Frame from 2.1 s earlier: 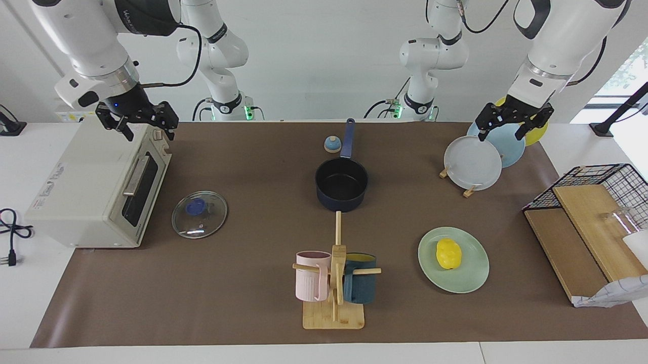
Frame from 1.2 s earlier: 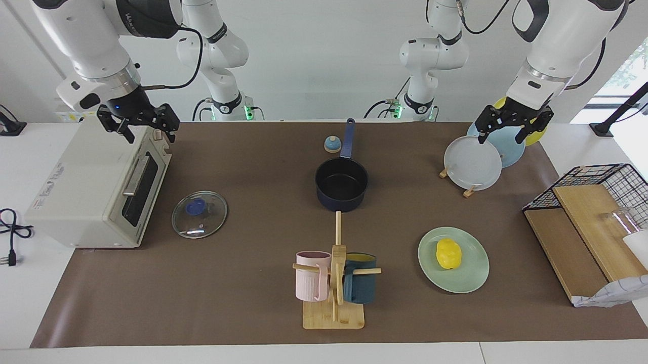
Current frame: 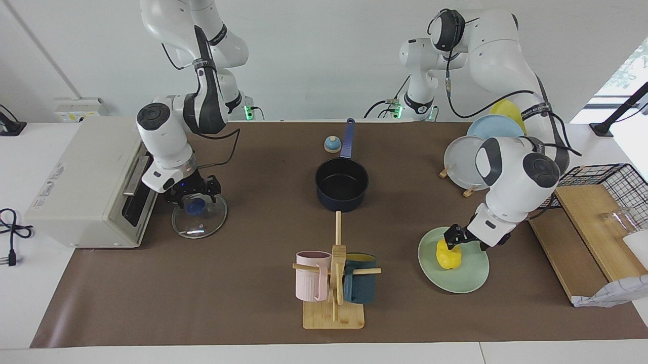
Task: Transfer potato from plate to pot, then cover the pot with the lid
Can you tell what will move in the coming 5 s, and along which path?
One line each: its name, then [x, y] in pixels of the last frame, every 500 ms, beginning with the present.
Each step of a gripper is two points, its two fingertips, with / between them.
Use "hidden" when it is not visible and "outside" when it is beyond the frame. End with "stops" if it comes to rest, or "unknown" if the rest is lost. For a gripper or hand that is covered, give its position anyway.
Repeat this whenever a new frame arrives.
yellow potato: [449, 254] [449, 254] [450, 256] [454, 250] [440, 218] [378, 171] [354, 170] [347, 175] [344, 181] stops
glass lid with blue knob: [199, 214] [199, 214] [199, 214] [199, 214] [200, 214] [200, 214] [200, 213] [210, 212] [222, 210] stops
robot's left gripper: [451, 247]/[481, 248] [441, 254]/[471, 256] [438, 257]/[467, 260] [443, 256]/[463, 258] [432, 213]/[454, 213] [364, 169]/[385, 167] [339, 171]/[358, 170] [338, 182]/[357, 182] [333, 185]/[351, 185] [329, 185]/[347, 185] [327, 185]/[350, 186]
robot's right gripper: [183, 207]/[213, 202] [179, 208]/[208, 204] [180, 209]/[208, 205] [185, 213]/[213, 208] [184, 212]/[211, 206] [187, 212]/[209, 208] [187, 210]/[207, 206] [203, 208]/[224, 202] [211, 207]/[232, 201] stops

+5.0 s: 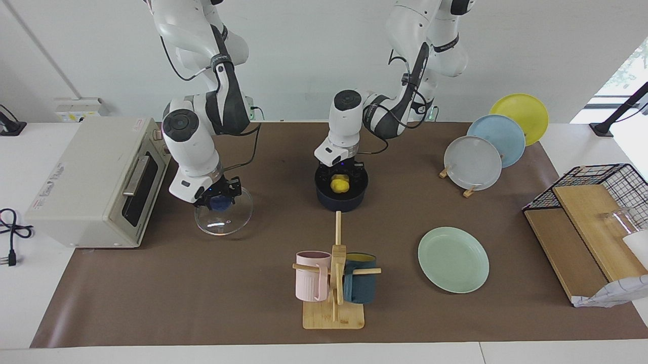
glass lid with blue knob: [224, 210] [225, 210] [275, 192] [315, 178] [338, 173] [339, 176] stops
robot's left gripper: [327, 185]/[349, 186] [339, 186]/[366, 187] [410, 162]/[442, 161] [475, 137]/[508, 138] [482, 136]/[515, 137] [489, 134]/[523, 135] [495, 134]/[528, 133] [494, 135]/[528, 135] [493, 136]/[527, 135] [487, 136]/[521, 136] [486, 136]/[520, 136]
robot's right gripper: [211, 208]/[232, 203] [211, 208]/[232, 203] [252, 192]/[273, 190] [308, 171]/[328, 171] [329, 168]/[348, 167] [330, 171]/[349, 170] [330, 171]/[349, 170] [334, 174]/[353, 173] [337, 177]/[350, 176] stops

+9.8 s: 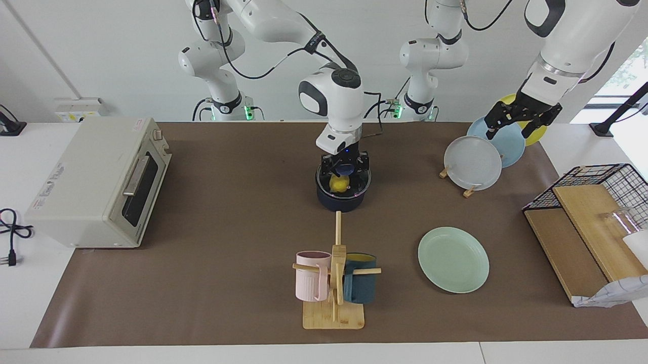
robot's right gripper: [338, 181]/[351, 179] [337, 181]/[350, 180] [337, 182]/[349, 180] [336, 182]/[349, 181] [329, 182]/[356, 179] [320, 183]/[350, 182] [258, 175]/[292, 174] [181, 136]/[219, 137] [164, 131]/[201, 132] [154, 132]/[191, 133] [149, 134]/[186, 135]

